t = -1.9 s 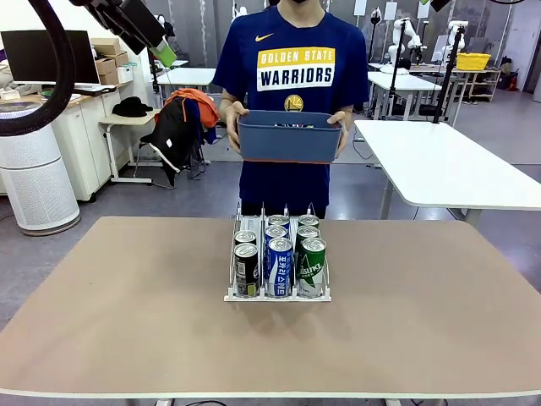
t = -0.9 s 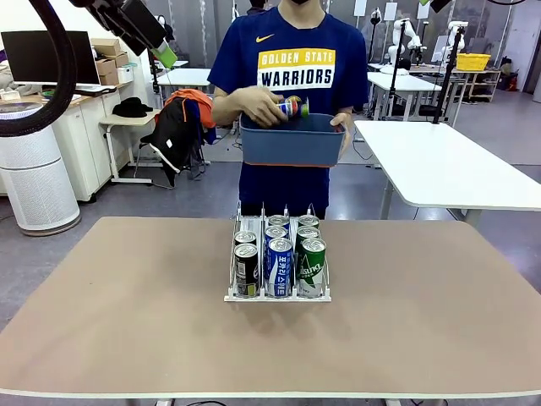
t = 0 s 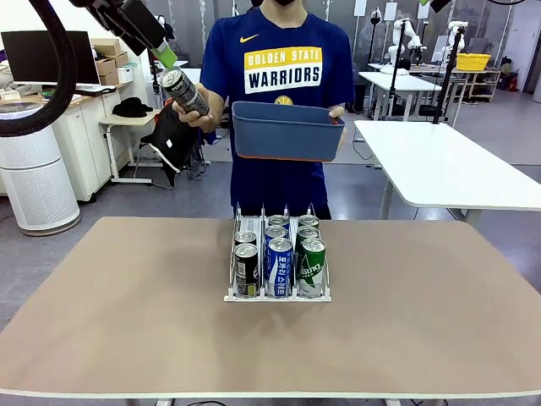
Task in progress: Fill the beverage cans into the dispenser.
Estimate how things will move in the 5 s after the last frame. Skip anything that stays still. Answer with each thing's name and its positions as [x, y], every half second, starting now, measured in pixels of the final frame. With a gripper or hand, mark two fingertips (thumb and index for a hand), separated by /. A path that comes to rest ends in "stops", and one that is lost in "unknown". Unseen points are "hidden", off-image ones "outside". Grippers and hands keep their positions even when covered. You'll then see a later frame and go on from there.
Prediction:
black beverage can with white print: [184, 93] [188, 97] [190, 99] [190, 98] [190, 96] [189, 97] [185, 98] [185, 97] [188, 97] [188, 98] [194, 101]
blue plastic bin: [287, 132] [291, 134] [291, 140] [293, 140] [294, 139] [294, 139] [294, 139] [294, 138] [295, 137] [293, 135] [298, 137]
hand on the left: [200, 85]/[178, 109] [201, 90]/[179, 115] [207, 93]/[183, 118] [206, 92]/[183, 117] [206, 90]/[183, 115] [205, 91]/[181, 117] [201, 91]/[178, 116] [201, 88]/[178, 114] [203, 90]/[180, 114] [204, 90]/[180, 115] [209, 93]/[186, 119]
hand on the right: [330, 114]/[341, 140] [332, 117]/[344, 142] [334, 122]/[345, 150] [336, 123]/[347, 150] [336, 122]/[348, 150] [338, 122]/[349, 150] stops
robot's left gripper: [170, 61]/[143, 50] [170, 61]/[143, 50] [170, 61]/[143, 50] [170, 61]/[143, 50] [167, 79]/[146, 64] [167, 82]/[146, 65] [179, 89]/[158, 73] [182, 89]/[162, 73] [192, 101]/[175, 85] [196, 101]/[182, 88] [195, 99]/[186, 92]

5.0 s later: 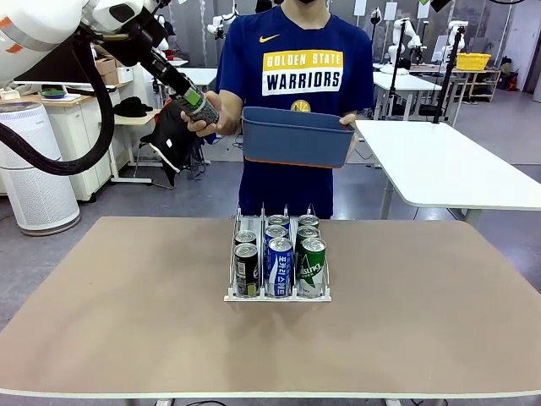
black beverage can with white print: [194, 101] [194, 102] [193, 103] [193, 104] [193, 105] [194, 107] [194, 107] [194, 107] [194, 108] [191, 128] [189, 159]
hand on the left: [209, 93]/[186, 119] [208, 94]/[185, 120] [207, 94]/[184, 121] [206, 94]/[184, 121] [206, 95]/[184, 122] [213, 86]/[174, 126] [205, 108]/[169, 138] [222, 112]/[211, 141] [242, 107]/[242, 140] stops
robot's left gripper: [195, 99]/[186, 92] [195, 101]/[184, 92] [193, 101]/[182, 93] [194, 101]/[183, 93] [194, 102]/[183, 93] [195, 102]/[183, 93] [195, 102]/[183, 93] [195, 102]/[183, 93] [195, 102]/[183, 93] [192, 120]/[179, 111] [198, 162]/[182, 150]

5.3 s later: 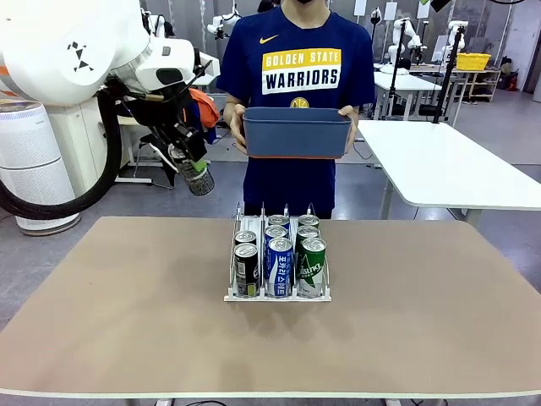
black beverage can with white print: [192, 168] [210, 205] [229, 241] [243, 270] [241, 270] [239, 271] [238, 268] [240, 262] [246, 259] [249, 261] [249, 266]
robot's left gripper: [200, 166]/[183, 154] [212, 170]/[194, 159] [259, 228]/[237, 216] [255, 274]/[234, 260] [255, 276]/[233, 261] [245, 275]/[224, 261] [253, 265]/[233, 253] [249, 259]/[230, 248] [257, 256]/[238, 246] [261, 257]/[243, 247] [260, 266]/[242, 257]

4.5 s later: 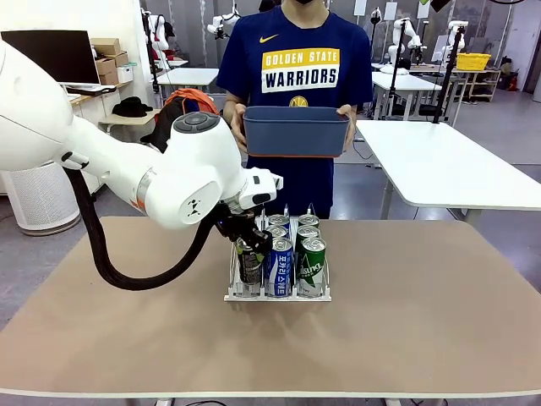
robot's left gripper: [261, 257]/[243, 247] [260, 266]/[242, 257] [259, 267]/[242, 257] [263, 267]/[238, 253] [261, 257]/[233, 240] [261, 258]/[232, 241] [261, 258]/[232, 241] [261, 258]/[232, 241] [261, 258]/[232, 241] [260, 252]/[232, 236] [218, 214]/[194, 199]

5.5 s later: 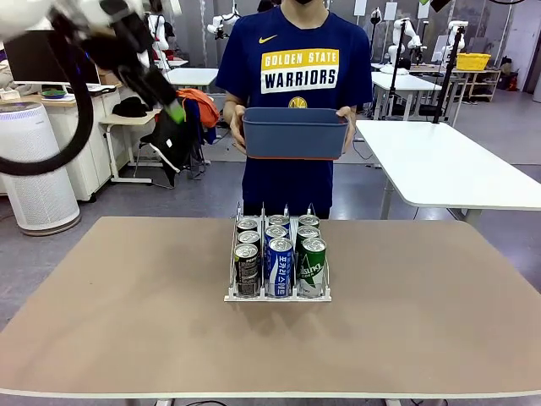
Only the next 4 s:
robot's left gripper: [180, 125]/[157, 112] [183, 61]/[158, 47] [183, 60]/[158, 46] [183, 59]/[158, 43] [188, 35]/[167, 20] [185, 30]/[166, 14] stops

